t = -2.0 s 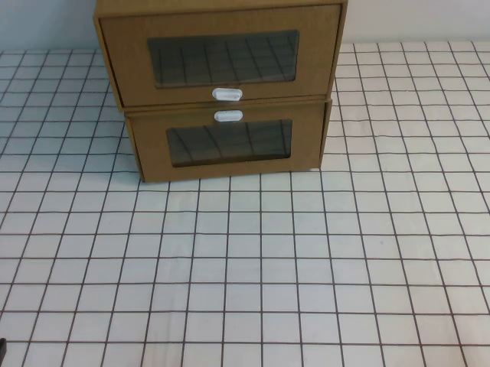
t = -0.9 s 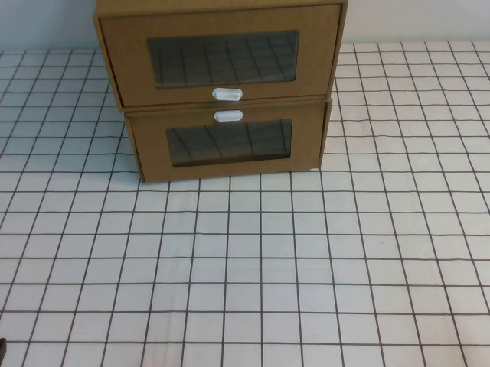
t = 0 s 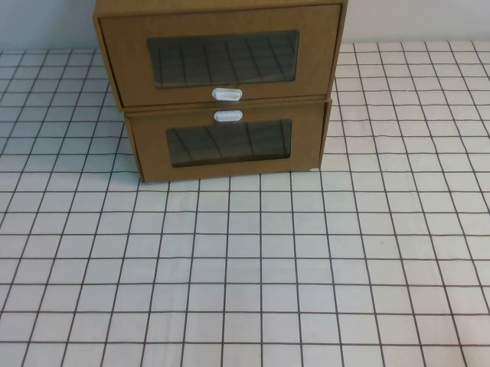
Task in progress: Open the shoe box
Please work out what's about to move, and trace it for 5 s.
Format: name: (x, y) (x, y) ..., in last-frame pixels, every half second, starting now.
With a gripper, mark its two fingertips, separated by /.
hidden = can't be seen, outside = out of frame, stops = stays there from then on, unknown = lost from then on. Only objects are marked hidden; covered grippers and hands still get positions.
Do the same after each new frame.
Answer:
right gripper: outside outside outside outside outside outside outside outside (315, 166)/(316, 186) (253, 139)/(240, 182) (237, 108)/(229, 161)

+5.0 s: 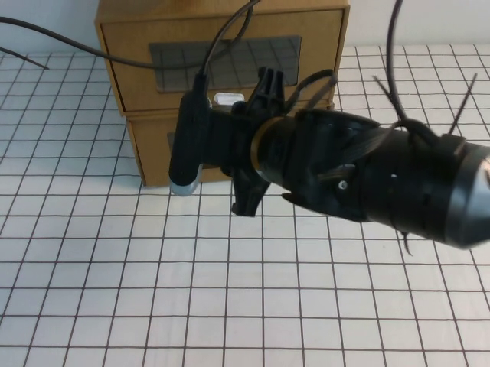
brown cardboard shoe box drawer with window and white handle: (224, 61) (226, 67) (226, 67) (226, 67) (226, 67) (226, 67) (226, 67) (226, 67) (226, 66) (227, 69) (231, 82)
right gripper: (237, 108)/(229, 161) (236, 94)/(229, 142) (226, 93)/(221, 130) (229, 96)/(225, 124) (231, 93)/(227, 121) (234, 89)/(229, 118) (232, 91)/(228, 117) (230, 94)/(228, 115) (230, 93)/(228, 109) (230, 104)/(229, 116) (233, 133)/(232, 146)

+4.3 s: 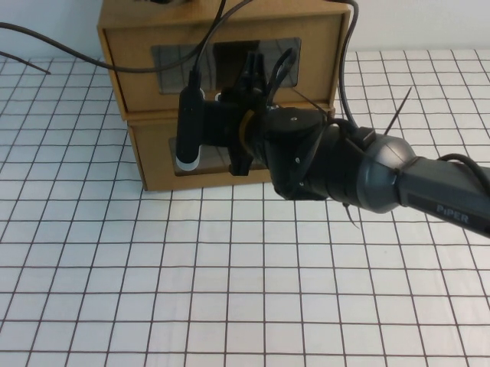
brown cardboard shoe box drawer with window and white handle: (226, 64) (230, 77) (234, 89) (237, 102) (239, 107) (240, 112) stops
left gripper: (156, 2)/(165, 2) outside outside outside outside outside outside outside outside outside (4, 300)/(16, 304)
right gripper: (229, 93)/(227, 105) (232, 121)/(230, 134) (235, 150)/(234, 163) (238, 179)/(237, 193) (277, 186)/(270, 205) (348, 174)/(338, 196) (467, 120)/(459, 138) outside outside outside outside

